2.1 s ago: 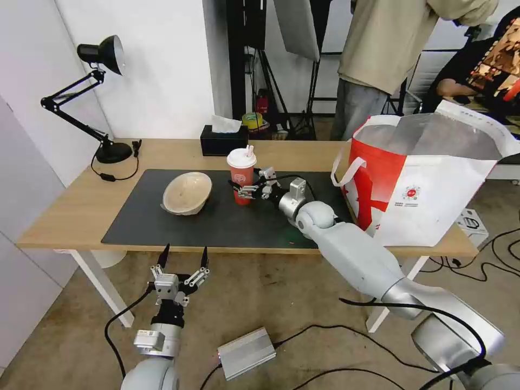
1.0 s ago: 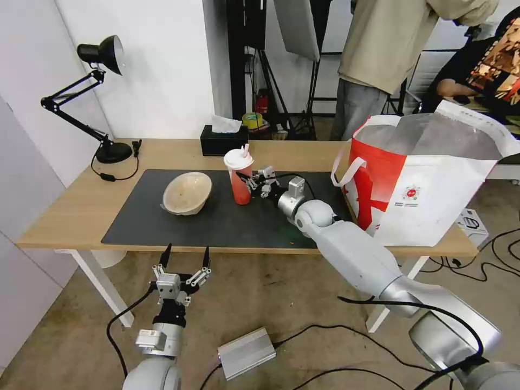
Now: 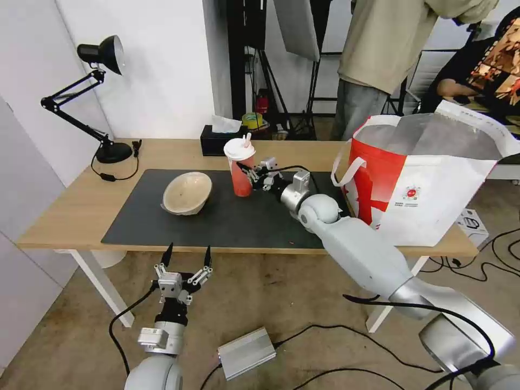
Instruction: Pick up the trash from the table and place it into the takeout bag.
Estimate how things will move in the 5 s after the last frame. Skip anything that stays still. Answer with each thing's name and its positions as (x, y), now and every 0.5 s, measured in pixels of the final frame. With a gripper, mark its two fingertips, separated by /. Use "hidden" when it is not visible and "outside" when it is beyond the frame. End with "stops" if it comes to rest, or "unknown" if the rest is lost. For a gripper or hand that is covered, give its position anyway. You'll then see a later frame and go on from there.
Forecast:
red cup with white lid and straw: (240, 166) (258, 148) (276, 129) (293, 111) (327, 85) (362, 71) (384, 74) (400, 80) (414, 91) (427, 101) (434, 104)
robot's left gripper: (172, 245)/(210, 247) (174, 244)/(212, 247) (182, 245)/(219, 249) (189, 248)/(226, 253) (196, 251)/(232, 258) (193, 250)/(230, 257) (181, 248)/(220, 254) stops
robot's right gripper: (240, 161)/(239, 162) (240, 149)/(239, 150) (258, 135)/(257, 136) (283, 113)/(282, 114) (323, 82)/(322, 83) (357, 71)/(356, 72) (381, 74)/(380, 75) (397, 76)/(395, 77) (411, 90)/(409, 91) (425, 102)/(424, 103) (433, 102)/(431, 103)

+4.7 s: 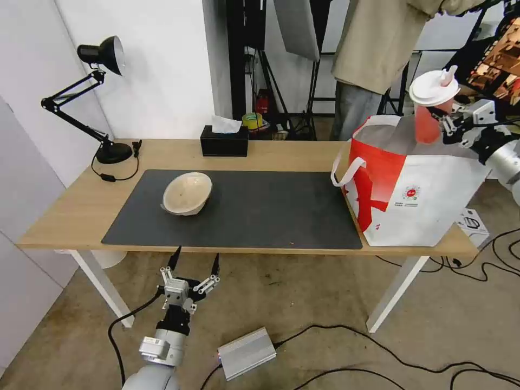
red cup with white lid and straw: (431, 105) (435, 103) (435, 111) (432, 119) (421, 130) (409, 141) (405, 149) (411, 152) hidden hidden hidden
robot's left gripper: (179, 249)/(218, 255) (180, 249)/(219, 256) (182, 250)/(221, 257) (186, 251)/(225, 258) (186, 251)/(225, 258) (186, 250)/(225, 257) (186, 250)/(226, 257) (188, 248)/(227, 255) (190, 248)/(229, 255) (188, 247)/(227, 254) (178, 247)/(217, 253)
robot's right gripper: (430, 103)/(428, 104) (434, 103)/(433, 103) (435, 110)/(433, 111) (431, 119)/(430, 120) (435, 119)/(428, 125) (443, 112)/(419, 134) (447, 109)/(415, 141) (444, 102)/(413, 135) (442, 102)/(409, 132) (446, 89)/(409, 120) (429, 78)/(388, 105)

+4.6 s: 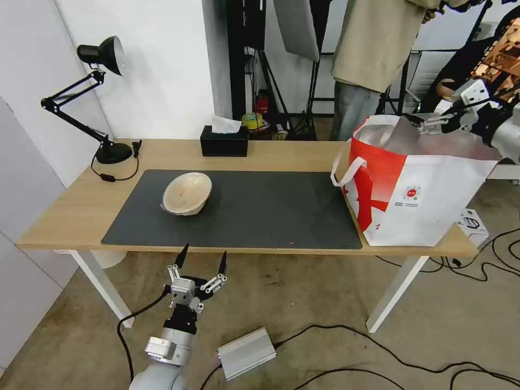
robot's left gripper: (187, 247)/(226, 254) (174, 246)/(214, 252) (167, 241)/(207, 246) (168, 239)/(208, 243) (170, 240)/(210, 245) (169, 239)/(209, 244) (166, 237)/(206, 242) stops
robot's right gripper: (445, 84)/(406, 115) (424, 79)/(382, 105) (398, 99)/(359, 122) (397, 113)/(357, 135) (402, 134)/(359, 156) (390, 168)/(348, 187) (382, 197)/(342, 213) (380, 214)/(341, 230) (381, 216)/(341, 232) (385, 213)/(343, 231) (386, 214)/(344, 231)

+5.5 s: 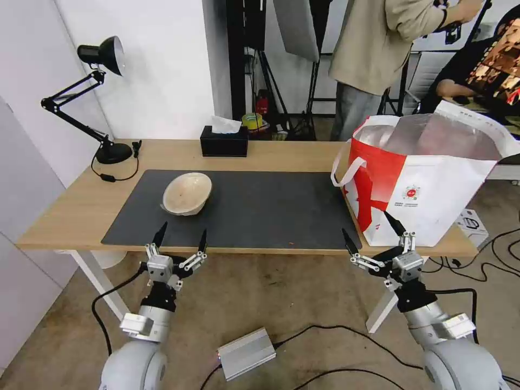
robot's left gripper: (165, 225)/(206, 231) (164, 208)/(205, 218) (172, 198)/(210, 213) (183, 186)/(217, 205) (187, 181)/(217, 202) (198, 180)/(226, 202) (199, 180)/(225, 201) (191, 183)/(216, 205) (186, 186)/(210, 209) (182, 192)/(206, 215) (174, 194)/(197, 217)

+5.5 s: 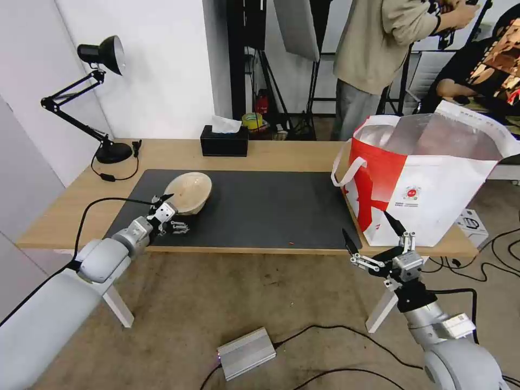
beige disposable bowl: (187, 193) (187, 193) (187, 193) (187, 192) (180, 188) (180, 188) (183, 186) (186, 173) (216, 144) (256, 121) (293, 100)
robot's left gripper: (171, 195)/(194, 217) (172, 194)/(195, 216) (173, 194)/(195, 216) (179, 196)/(194, 211) (186, 201)/(189, 204) (188, 201)/(189, 201) (190, 198)/(191, 199) (195, 187)/(195, 187) (225, 162)/(226, 163) (260, 139)/(260, 140) (299, 120)/(299, 121)

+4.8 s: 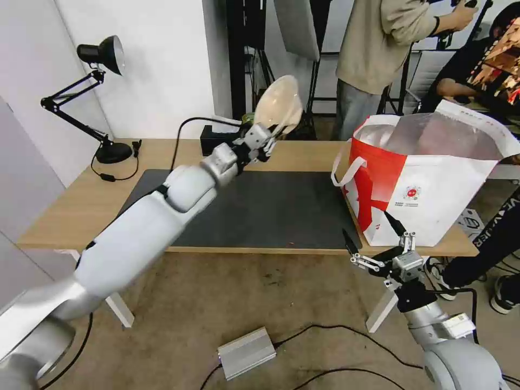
beige disposable bowl: (279, 106) (314, 91) (339, 75) (369, 71) (398, 76) (409, 86) (407, 96) (401, 107) (393, 110) (396, 105) (395, 115)
robot's left gripper: (285, 125)/(285, 126) (318, 112)/(319, 113) (342, 96)/(342, 97) (370, 92)/(370, 93) (393, 101)/(393, 102) (400, 110)/(400, 111) (394, 121)/(394, 122) (388, 130)/(388, 131) (379, 131)/(379, 131) (385, 121)/(381, 131) (389, 111)/(379, 139)

